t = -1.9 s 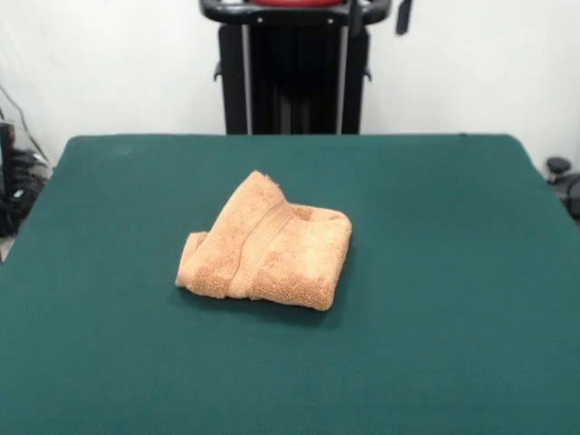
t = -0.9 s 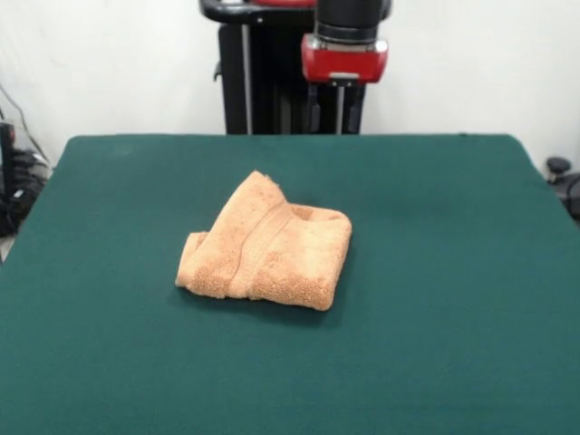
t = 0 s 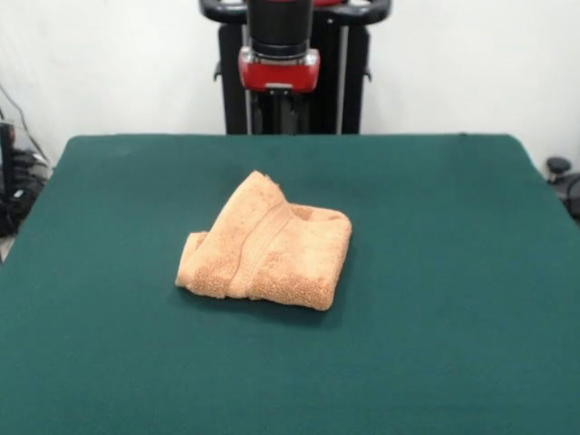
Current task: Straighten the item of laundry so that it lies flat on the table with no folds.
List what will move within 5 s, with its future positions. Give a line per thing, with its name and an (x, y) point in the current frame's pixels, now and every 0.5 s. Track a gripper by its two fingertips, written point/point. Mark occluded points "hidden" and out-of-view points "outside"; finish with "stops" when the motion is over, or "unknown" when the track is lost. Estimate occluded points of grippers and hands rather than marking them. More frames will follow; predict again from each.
gripper: (293, 135)/(265, 134) (297, 136)/(270, 136) (297, 131)/(269, 131) (291, 115)/(262, 114) (291, 139)/(263, 139) (296, 164)/(269, 166) (299, 171)/(273, 174) (285, 172)/(259, 174) (269, 178)/(242, 180) (262, 184)/(234, 185) (257, 188)/(228, 190)

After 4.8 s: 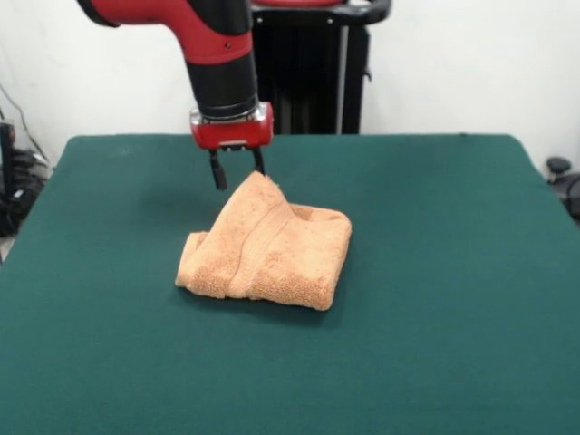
orange towel: (267, 249) (267, 249) (267, 249) (267, 250) (266, 251) (266, 252) (264, 252) (262, 253) (262, 257) (258, 269) (246, 294)
gripper: (258, 187)/(230, 188) (258, 188)/(229, 189) (271, 184)/(241, 186) (285, 185)/(255, 187) (286, 200)/(256, 204) (282, 201)/(252, 204) (282, 198)/(252, 202) (274, 189)/(243, 193) (263, 194)/(229, 198) (268, 211)/(230, 215) (273, 215)/(232, 219)

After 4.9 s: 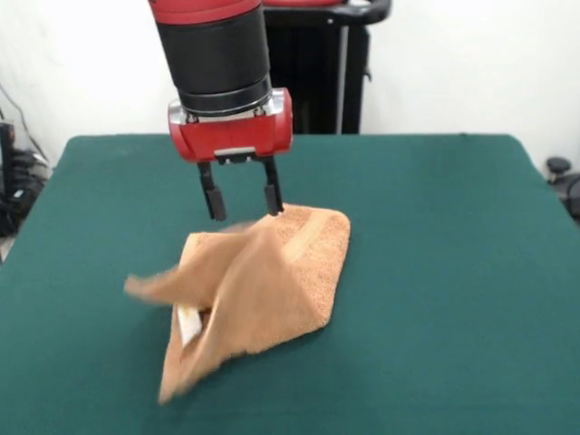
orange towel: (246, 291) (246, 322) stops
gripper: (273, 215)/(232, 219) (272, 212)/(227, 216) (273, 210)/(228, 214) (234, 229)/(192, 232) (201, 266)/(162, 268) (234, 274)/(199, 276) (247, 267)/(212, 270) (249, 265)/(215, 268) (241, 266)/(208, 268) (234, 272)/(202, 275) (231, 274)/(200, 277)

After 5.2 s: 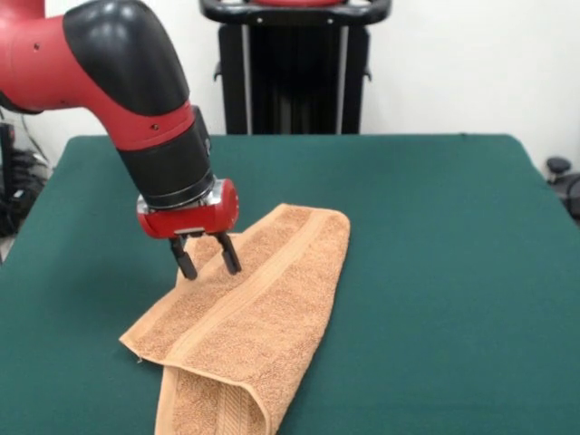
gripper: (232, 274)/(200, 277) (220, 271)/(188, 274) (189, 266)/(156, 268) (189, 266)/(156, 268) (203, 273)/(172, 276) (208, 279)/(177, 282) (209, 279)/(178, 283) (210, 279)/(179, 283) (197, 283)/(197, 283) (198, 284)/(198, 284) (205, 283)/(205, 283)

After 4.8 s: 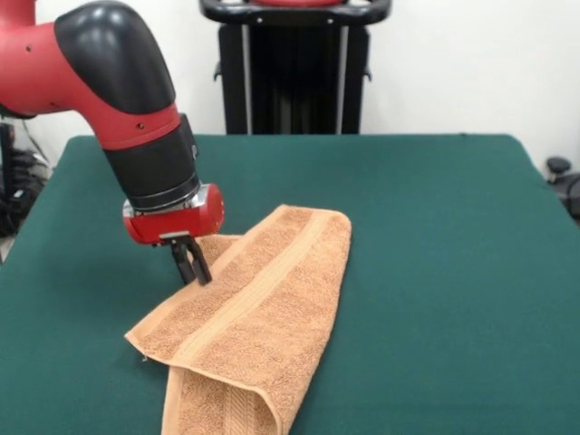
orange towel: (251, 323) (262, 323) (275, 323) (278, 323) stops
gripper: (202, 284)/(202, 284) (219, 282)/(219, 282) (238, 275)/(238, 275) (242, 271)/(242, 271) (245, 265)/(245, 265) (258, 257)/(258, 257) (273, 251)/(273, 251) (269, 247)/(269, 247) (270, 248)/(270, 248) (272, 250)/(272, 250) (274, 244)/(274, 244)

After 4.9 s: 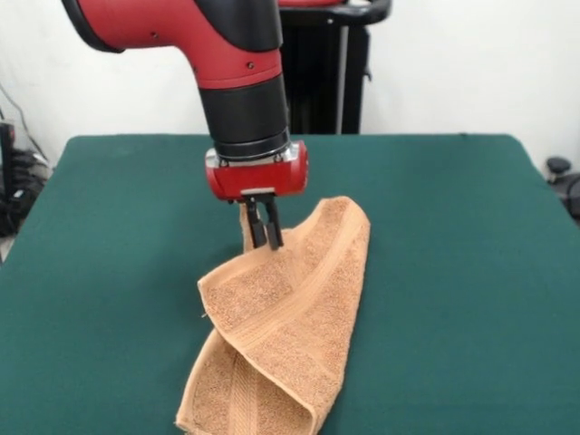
orange towel: (283, 319) (274, 322) (269, 324) stops
gripper: (273, 248)/(273, 248) (300, 229)/(281, 230) (307, 225)/(270, 227) (308, 227)/(272, 228) (262, 253)/(232, 253) (256, 258)/(227, 259) (260, 258)/(231, 259) (261, 251)/(230, 252) (259, 241)/(228, 242) (263, 259)/(232, 260) (274, 276)/(244, 278)

